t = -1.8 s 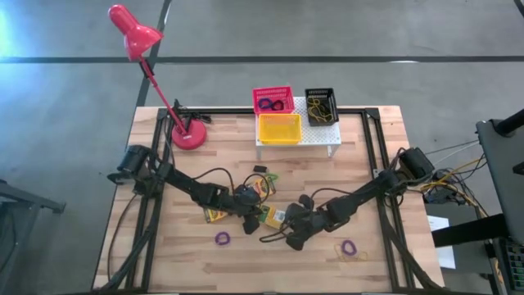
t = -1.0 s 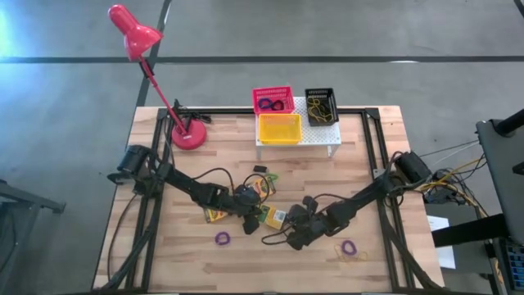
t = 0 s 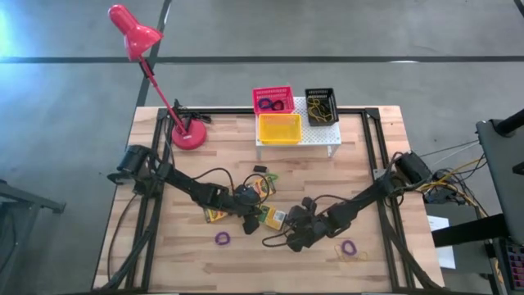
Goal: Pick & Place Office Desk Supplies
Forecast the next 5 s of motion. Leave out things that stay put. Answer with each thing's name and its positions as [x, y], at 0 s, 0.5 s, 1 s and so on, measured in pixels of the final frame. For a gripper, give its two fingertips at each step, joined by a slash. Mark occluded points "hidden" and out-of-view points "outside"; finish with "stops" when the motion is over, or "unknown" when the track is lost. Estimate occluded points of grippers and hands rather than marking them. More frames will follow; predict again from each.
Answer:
robot's left gripper: [261, 213]/[261, 213] [261, 213]/[261, 213] [261, 213]/[261, 213] [263, 213]/[263, 213] [264, 213]/[264, 213] [266, 213]/[266, 213] [270, 217]/[270, 217] [252, 210]/[252, 210] [239, 207]/[239, 207] [247, 210]/[247, 210] [254, 211]/[254, 211]

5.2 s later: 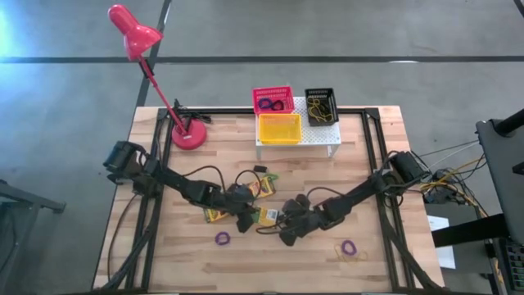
yellow crayon box: [263, 216] [262, 216] [262, 216] [262, 216] [262, 216] [264, 218] [266, 221] [268, 222] [272, 221] [276, 220] [277, 194]
robot's left gripper: [256, 211]/[256, 211] [251, 210]/[251, 210] [243, 214]/[243, 214] [244, 222]/[241, 228] [247, 220]/[242, 223] [251, 216]/[246, 219] [254, 226]/[253, 226] [257, 232]/[257, 232] [261, 229]/[261, 229] [264, 220]/[262, 224] [249, 200]/[247, 206]
robot's right gripper: [277, 218]/[277, 218] [275, 218]/[275, 218] [266, 231]/[266, 222] [275, 232]/[275, 222] [277, 230]/[278, 222] [277, 230]/[278, 222] [279, 233]/[279, 225] [277, 236]/[276, 222] [272, 229]/[271, 220] [273, 224]/[272, 223] [281, 196]/[281, 194]

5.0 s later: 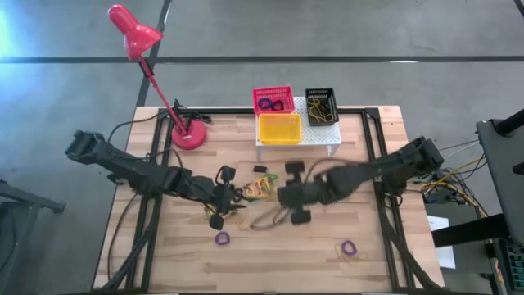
yellow crayon box: [278, 192] [277, 128] [279, 129] [279, 129] stops
robot's left gripper: [248, 200]/[247, 206] [248, 195]/[247, 201] [248, 190]/[247, 196] stops
robot's right gripper: [281, 192]/[281, 190] [279, 133]/[279, 132] [282, 130]/[282, 128] [280, 129]/[279, 128] [280, 129]/[279, 125] [280, 126]/[279, 124] [279, 127]/[279, 127] [278, 129]/[278, 128] [278, 124]/[278, 119] [279, 122]/[278, 117] [276, 133]/[274, 123]

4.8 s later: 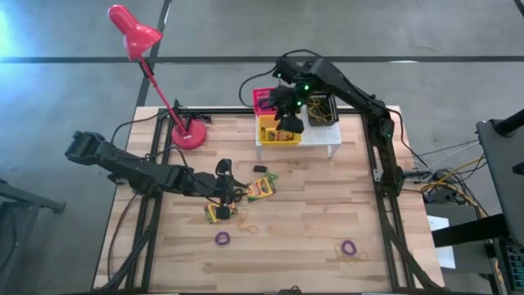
robot's left gripper: [248, 187]/[248, 193] [248, 187]/[248, 193] [247, 186]/[247, 192] [247, 186]/[247, 192] [248, 180]/[248, 187] [260, 178]/[260, 182] [281, 157]/[281, 157] [281, 147]/[281, 147] [281, 147]/[281, 147] [281, 144]/[281, 145] [277, 150]/[277, 150]
robot's right gripper: [277, 130]/[276, 122] [276, 136]/[275, 126] [275, 131]/[275, 129] [278, 127]/[278, 126] [276, 131]/[276, 130] [277, 130]/[277, 129] [277, 130]/[277, 129] [278, 131]/[278, 130] [273, 129]/[272, 125] [276, 118]/[276, 111] [294, 150]/[294, 146]

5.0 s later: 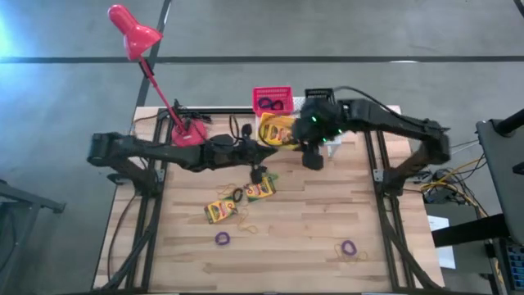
robot's left gripper: [277, 150]/[277, 150] [247, 140]/[247, 140] [249, 141]/[249, 141] [250, 143]/[250, 143] [255, 139]/[255, 139] [260, 136]/[260, 136] [264, 143]/[264, 144] [260, 140]/[261, 140] [257, 140]/[257, 140] [250, 137]/[250, 137] [239, 103]/[239, 104]
robot's right gripper: [294, 150]/[294, 146] [287, 167]/[287, 166] [295, 151]/[296, 150] [302, 149]/[302, 147] [300, 138]/[301, 137] [300, 136]/[301, 135] [301, 136]/[301, 135] [299, 138]/[299, 137] [299, 137]/[302, 132] [301, 141]/[303, 137] [290, 165]/[291, 163]

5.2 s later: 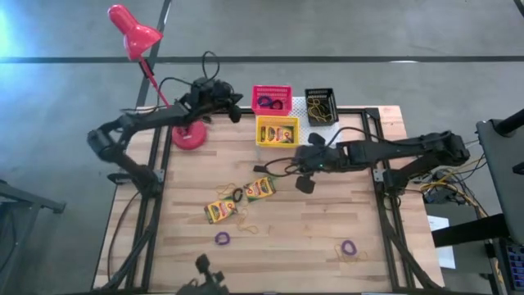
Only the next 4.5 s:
robot's left gripper: [243, 97]/[243, 97] [258, 104]/[258, 104] [259, 104]/[259, 104] [245, 110]/[245, 111] [253, 147]/[253, 147] [261, 144]/[261, 145] [258, 142]/[258, 142] [249, 139]/[249, 139] [248, 141]/[248, 141] [245, 149]/[245, 149]
robot's right gripper: [292, 163]/[292, 162] [292, 164]/[293, 163] [288, 155]/[289, 154] [305, 143]/[305, 142] [338, 117]/[339, 116] [337, 122]/[338, 121] [339, 108]/[341, 107] [328, 86]/[329, 85] [324, 91]/[325, 91] [317, 101]/[317, 100]

